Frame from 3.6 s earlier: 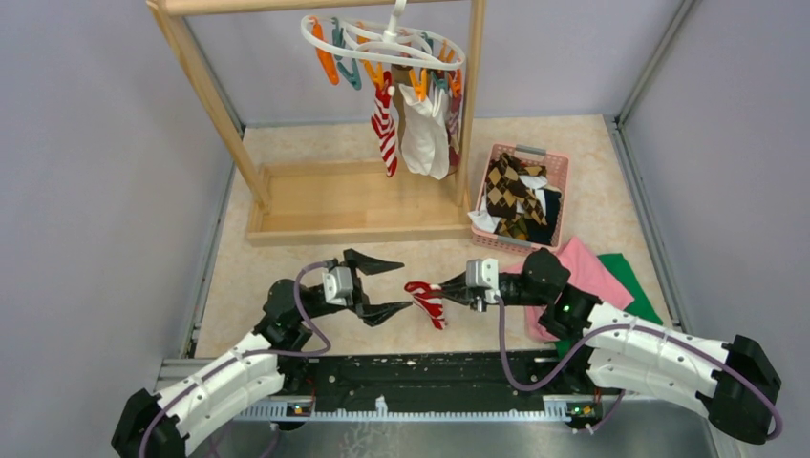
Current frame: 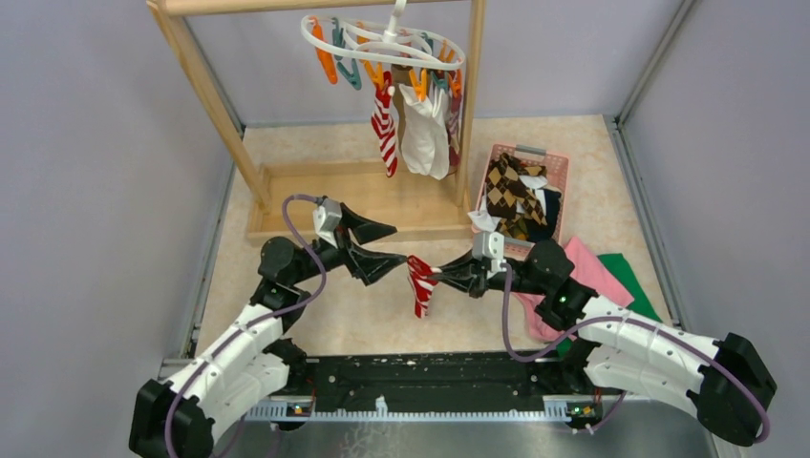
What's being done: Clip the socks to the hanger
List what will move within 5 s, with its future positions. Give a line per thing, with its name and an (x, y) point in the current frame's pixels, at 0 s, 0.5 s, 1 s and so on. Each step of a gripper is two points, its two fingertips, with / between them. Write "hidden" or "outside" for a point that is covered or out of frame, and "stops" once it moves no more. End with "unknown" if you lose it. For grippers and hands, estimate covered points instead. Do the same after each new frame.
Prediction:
red and white striped sock: (421, 283) (420, 281) (409, 257) (407, 246) (408, 241) stops
robot's left gripper: (396, 229)/(406, 255) (386, 194)/(400, 213) (357, 154)/(381, 167) (340, 110)/(361, 113) (338, 93)/(356, 92) (341, 90)/(360, 87) (343, 86)/(362, 82) (342, 78)/(360, 74) (340, 73)/(358, 69) (342, 67)/(358, 63) (342, 61)/(356, 58)
robot's right gripper: (427, 272)/(427, 271) (424, 269)/(424, 268) (411, 245)/(411, 244) (410, 232)/(411, 231) (411, 227)/(412, 227) stops

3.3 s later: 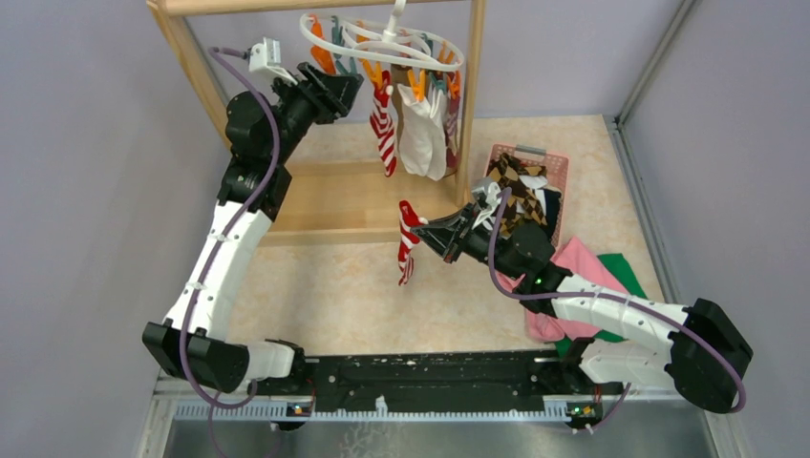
red and white striped sock: (409, 239) (409, 239) (409, 239) (409, 236) (410, 235) (397, 215) (383, 189) (374, 162) (365, 139) (363, 135) (362, 130)
robot's left gripper: (342, 79)/(359, 75) (342, 75)/(360, 71) (341, 69)/(358, 65) (342, 63)/(358, 60) (346, 58)/(352, 57) stops
robot's right gripper: (411, 226)/(412, 226) (411, 226)/(412, 226) (412, 226)/(413, 225) (413, 224)/(414, 223) (414, 223)/(415, 222) (412, 217)/(413, 216) (373, 165)/(374, 164) (360, 138)/(361, 138) (359, 121)/(360, 120) (358, 116)/(359, 115) (359, 109)/(361, 108)

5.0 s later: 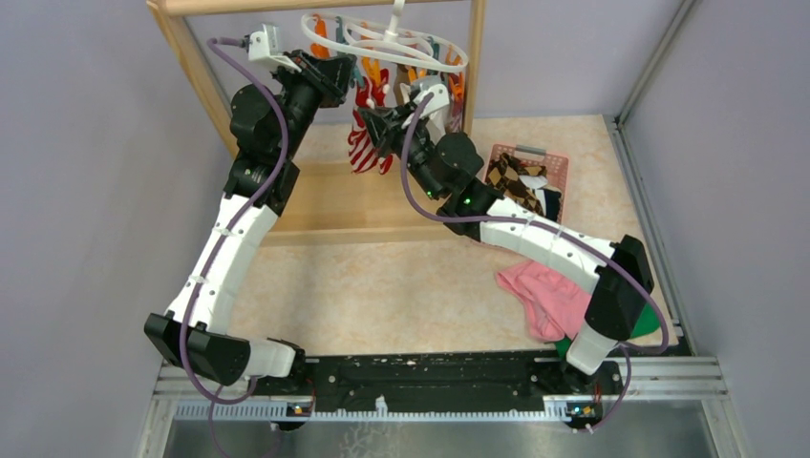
red and white striped sock: (362, 129) (365, 130) (368, 132) (386, 132) (418, 129) (436, 126) (448, 120) (471, 113) (466, 117) (452, 123) (447, 126)
white clip hanger: (385, 44) (385, 46) (385, 47) (389, 50) (394, 53) (399, 54) (404, 54) (414, 53) stops
red and white striped sock: (382, 121) (386, 121) (389, 122) (399, 124) (423, 123) (435, 118) (438, 112) (444, 111) (444, 113) (442, 116) (436, 117)
plain brown sock: (406, 113) (406, 113) (406, 113) (402, 114) (398, 118) (398, 117) (396, 120) (389, 121) stops
robot's left gripper: (349, 56)/(352, 56) (348, 57)/(354, 56) (345, 61)/(363, 58) (343, 78)/(374, 82) (350, 142)/(376, 160) (358, 181)/(381, 202) (352, 186)/(377, 207) (354, 195)/(378, 215) (356, 199)/(379, 217) (358, 200)/(380, 218) (362, 203)/(382, 221)
robot's right gripper: (359, 108)/(361, 107) (358, 102)/(360, 101) (359, 102)/(360, 101) (380, 116)/(381, 115) (421, 106)/(422, 106) (453, 92)/(455, 91) (469, 89)/(470, 88) (493, 70)/(494, 70) (483, 74)/(484, 74) (477, 83)/(491, 80) (472, 119)/(497, 105)

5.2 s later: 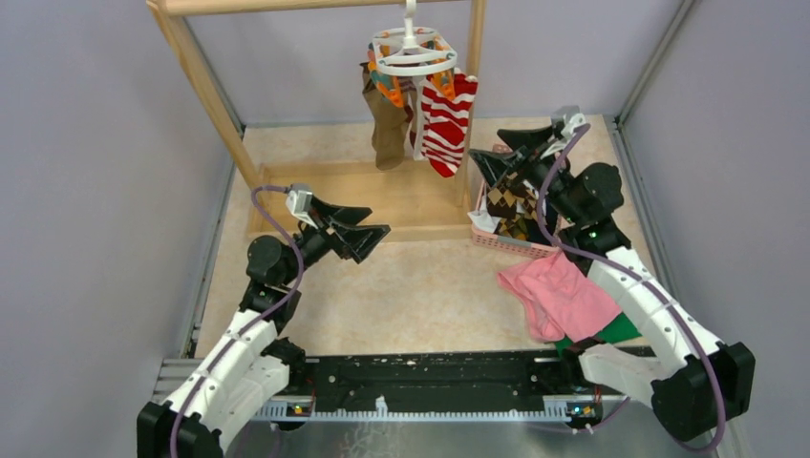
brown argyle sock: (509, 190) (509, 190) (509, 190) (509, 190) (509, 190) (508, 190) (506, 191) (479, 224) (457, 256) (451, 265) (441, 270)
robot's left gripper: (371, 210)/(388, 225) (366, 225)/(385, 233) (357, 249)/(377, 244) (368, 256)/(386, 255) (370, 257)/(388, 258) (373, 257)/(389, 260) (390, 260)/(396, 275) (412, 267)/(416, 275) (425, 274)/(422, 255) (432, 261)/(431, 257) (427, 246)/(427, 246)
robot's right gripper: (471, 148)/(497, 130) (490, 210)/(522, 197) (515, 195)/(545, 198) (514, 187)/(529, 187) (518, 192)/(522, 192) (535, 177)/(536, 177) (522, 184)/(523, 184) (482, 234)/(483, 233) (462, 245)/(463, 245) (458, 252)/(458, 251) (458, 270)/(466, 254)

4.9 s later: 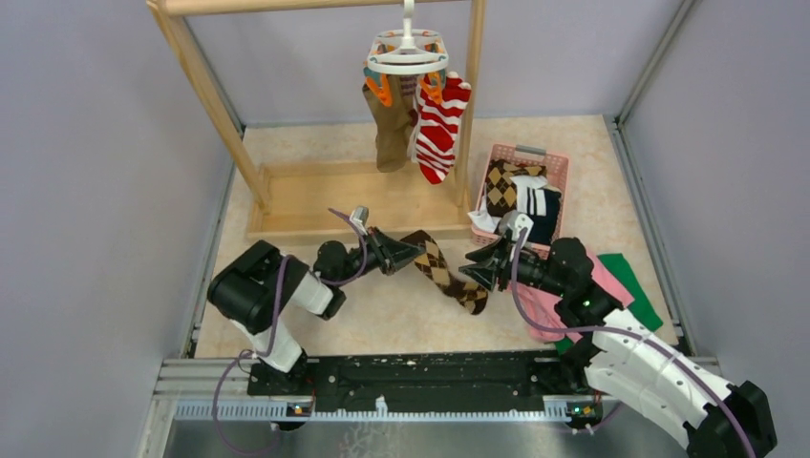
brown argyle sock: (446, 273) (431, 282) (423, 300) (424, 308) (426, 316) (431, 311) (436, 306) (437, 307) (437, 307) (437, 293) (444, 266)
robot's left gripper: (425, 249)/(425, 249) (421, 251)/(421, 251) (421, 275)/(421, 275) (421, 284)/(421, 284) (424, 291)/(424, 292) (405, 267)/(413, 301) (401, 257)/(411, 287) (415, 269)/(415, 271) (433, 269)/(435, 278) (401, 220)/(419, 253) (385, 201)/(410, 231)
robot's right gripper: (459, 267)/(465, 255) (452, 273)/(463, 247) (432, 308)/(434, 276) (432, 294)/(432, 281) (430, 297)/(430, 296) (436, 287)/(436, 286) (437, 281)/(437, 279) (437, 285)/(437, 284) (434, 288)/(434, 286) (437, 248)/(437, 247) (450, 226)/(451, 224)

